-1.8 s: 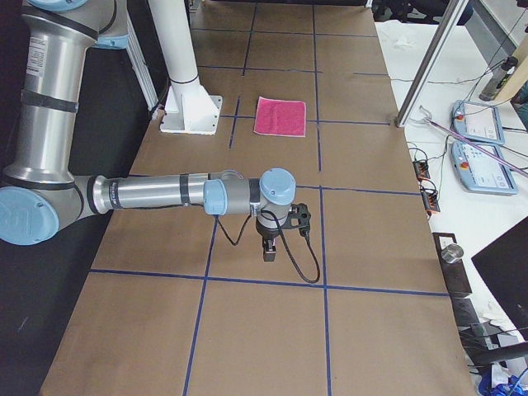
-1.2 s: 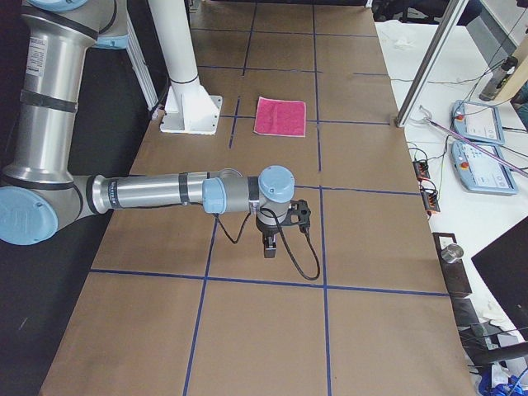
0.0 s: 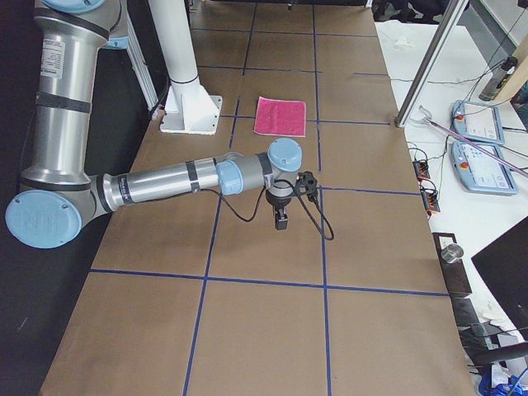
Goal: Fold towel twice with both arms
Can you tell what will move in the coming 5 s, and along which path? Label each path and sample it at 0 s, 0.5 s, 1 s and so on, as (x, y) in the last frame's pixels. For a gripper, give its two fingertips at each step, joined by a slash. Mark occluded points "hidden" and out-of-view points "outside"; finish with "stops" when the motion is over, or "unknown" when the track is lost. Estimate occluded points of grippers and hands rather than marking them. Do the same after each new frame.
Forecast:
robot's left gripper: (293, 7)/(288, 12) (295, 15)/(291, 21) (294, 30)/(292, 35) (289, 48)/(289, 54) (283, 58)/(284, 66) (282, 62)/(283, 69) (281, 62)/(283, 69) (281, 61)/(283, 69) (280, 63)/(282, 70) (269, 74)/(272, 82) (258, 89)/(261, 98)
robot's right gripper: (273, 202)/(278, 226) (271, 168)/(275, 190) (267, 137)/(267, 155) (262, 117)/(257, 133) (260, 116)/(253, 130) (262, 121)/(253, 134) (260, 125)/(253, 136) (259, 128)/(255, 134) (257, 130)/(257, 130) stops

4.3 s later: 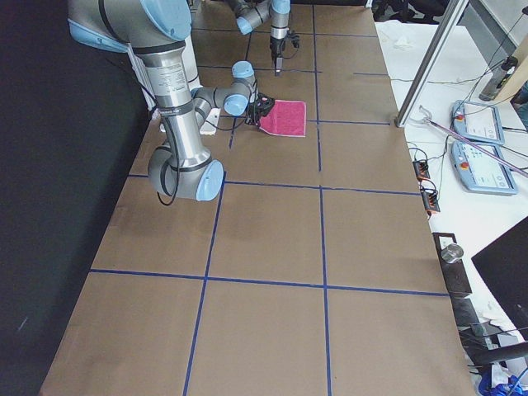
robot's left gripper: (273, 69)/(276, 77) (260, 84)/(263, 93) (258, 94)/(261, 103) (260, 99)/(261, 102) (260, 100)/(260, 100) (260, 98)/(260, 99) (262, 98)/(262, 98) (273, 98)/(273, 98) (284, 98)/(284, 98) (288, 100)/(288, 101) (293, 103)/(293, 103)
robot's right gripper: (258, 127)/(258, 127) (258, 126)/(258, 126) (258, 126)/(258, 126) (258, 126)/(258, 126) (258, 125)/(258, 125) (252, 125)/(252, 125) (253, 123)/(253, 124) (270, 123)/(270, 123) (282, 124)/(282, 124) (291, 127)/(291, 127) (293, 128)/(293, 128)

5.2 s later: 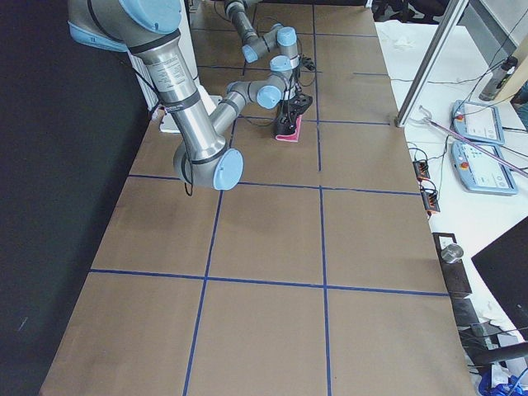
robot's left gripper: (294, 103)/(295, 103) (297, 101)/(302, 106) (297, 98)/(303, 104) (283, 98)/(291, 104) (277, 101)/(285, 107) (277, 101)/(284, 107) (276, 103)/(282, 108) (278, 106)/(279, 107) (279, 104)/(279, 104) (282, 105)/(282, 106) (283, 120)/(283, 120)
robot's right gripper: (293, 129)/(293, 129) (297, 127)/(292, 133) (296, 118)/(285, 131) (295, 120)/(284, 134) (294, 121)/(284, 136) (294, 121)/(284, 135) (294, 119)/(284, 134) (294, 118)/(284, 133) (295, 119)/(284, 134) (302, 131)/(292, 148) (302, 146)/(292, 164)

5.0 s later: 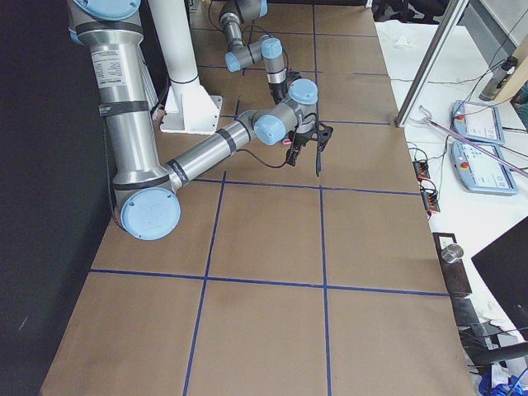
robot's left gripper: (283, 120)/(283, 120) (285, 127)/(285, 127) (291, 129)/(292, 129) (302, 136)/(303, 137) (304, 133)/(309, 140) (304, 118)/(310, 126) (301, 82)/(303, 90) (300, 46)/(297, 53) (302, 15)/(296, 21) outside outside
robot's right gripper: (302, 146)/(292, 164) (300, 148)/(291, 166) (299, 145)/(289, 164) (298, 146)/(288, 164) (298, 147)/(288, 165) (297, 149)/(287, 167) (297, 152)/(289, 171) (293, 170)/(290, 192) (282, 204)/(282, 229) (273, 229)/(275, 256) (270, 233)/(272, 261)

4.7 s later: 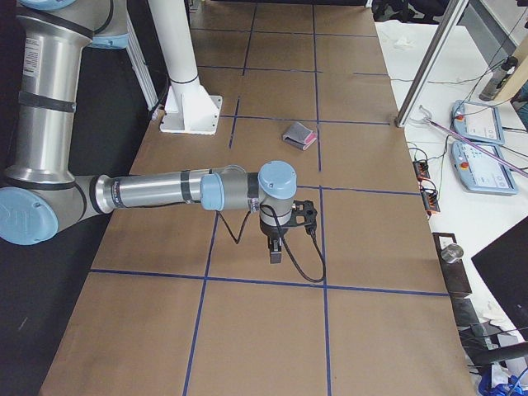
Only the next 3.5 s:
robot's right gripper: (272, 231)/(274, 258) (269, 234)/(271, 261) (264, 236)/(265, 264) (260, 235)/(260, 263) stops

